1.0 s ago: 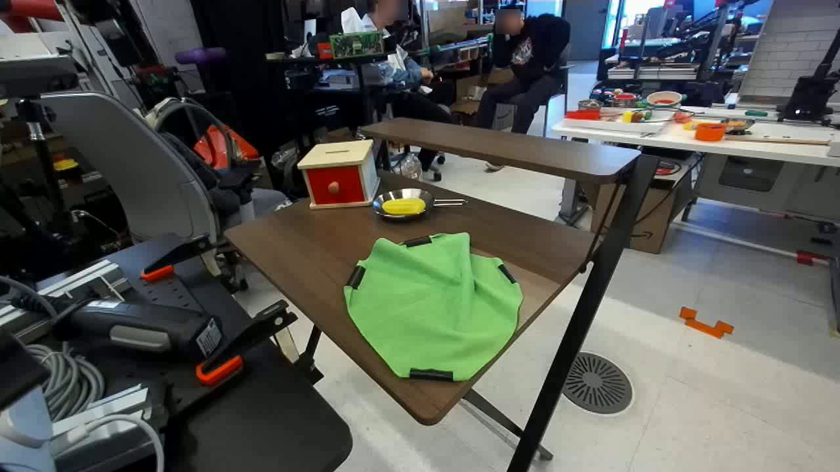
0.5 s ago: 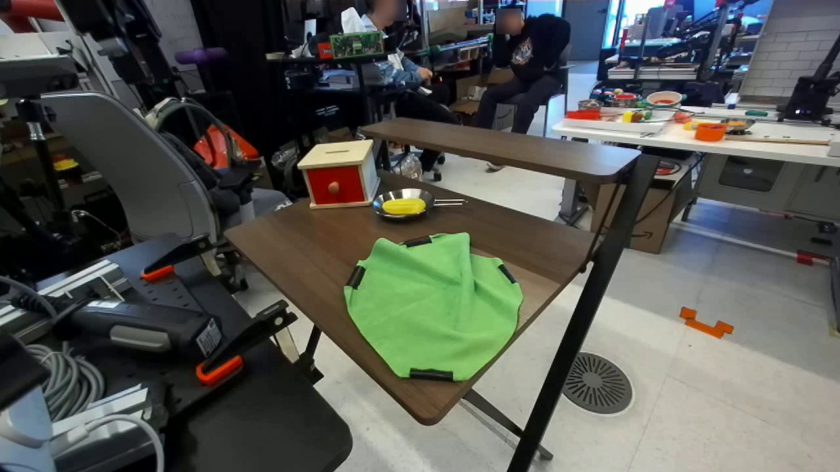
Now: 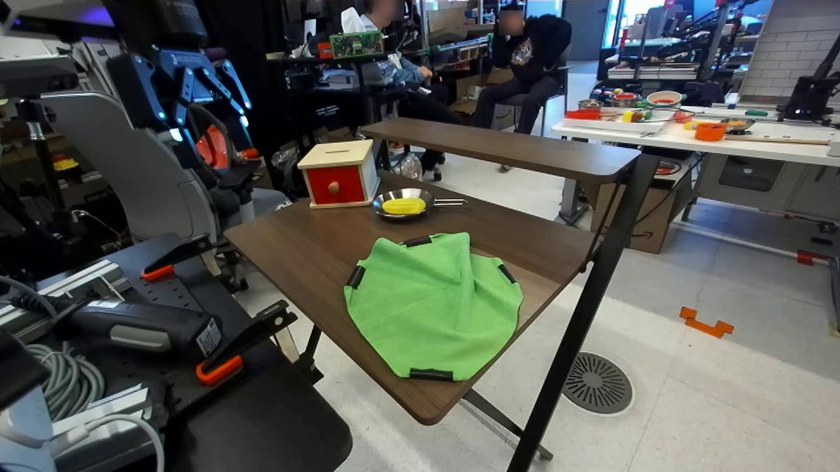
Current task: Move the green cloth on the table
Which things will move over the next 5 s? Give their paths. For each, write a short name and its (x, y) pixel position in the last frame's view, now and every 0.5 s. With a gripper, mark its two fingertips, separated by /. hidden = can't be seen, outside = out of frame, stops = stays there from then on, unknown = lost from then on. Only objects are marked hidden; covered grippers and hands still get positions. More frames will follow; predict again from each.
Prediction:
green cloth: (433, 307) (433, 307) (433, 307) (433, 307) (433, 307) (432, 305) (430, 303) (415, 288) (402, 278) (395, 276) (388, 274)
gripper: (198, 162)/(245, 148) (266, 228)/(320, 207) (360, 251)/(407, 227) (395, 282)/(440, 253) (406, 314)/(450, 279) (414, 294)/(450, 256) (402, 286)/(430, 248) (383, 276)/(403, 239) (365, 273)/(379, 238) (348, 255)/(355, 224) (331, 236)/(333, 211)

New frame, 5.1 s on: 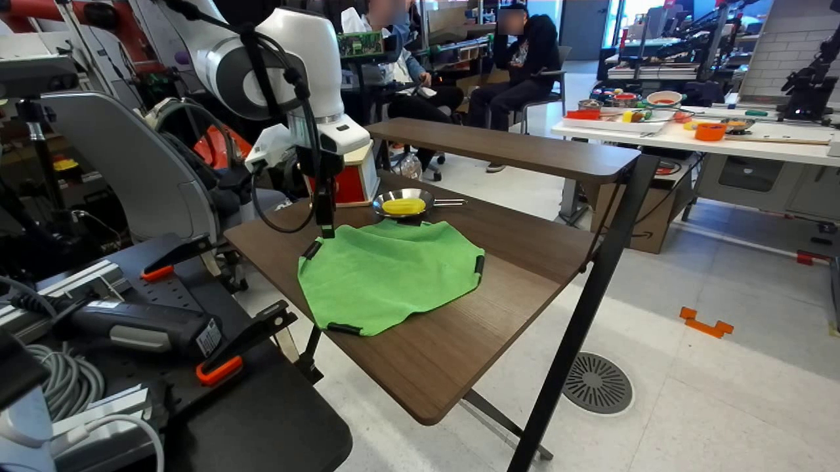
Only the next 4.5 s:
green cloth: (387, 274) (387, 274) (387, 274) (388, 272) (386, 267) (378, 264) (369, 260) (359, 254) (350, 249) (343, 244)
gripper: (329, 236)/(331, 212) (336, 263)/(339, 240) (353, 282)/(361, 257) (369, 283)/(377, 259) (366, 269)/(371, 246) (346, 253)/(347, 233) (332, 249)/(330, 230) (315, 233)/(308, 217) (307, 230)/(298, 215) (294, 218)/(284, 201)

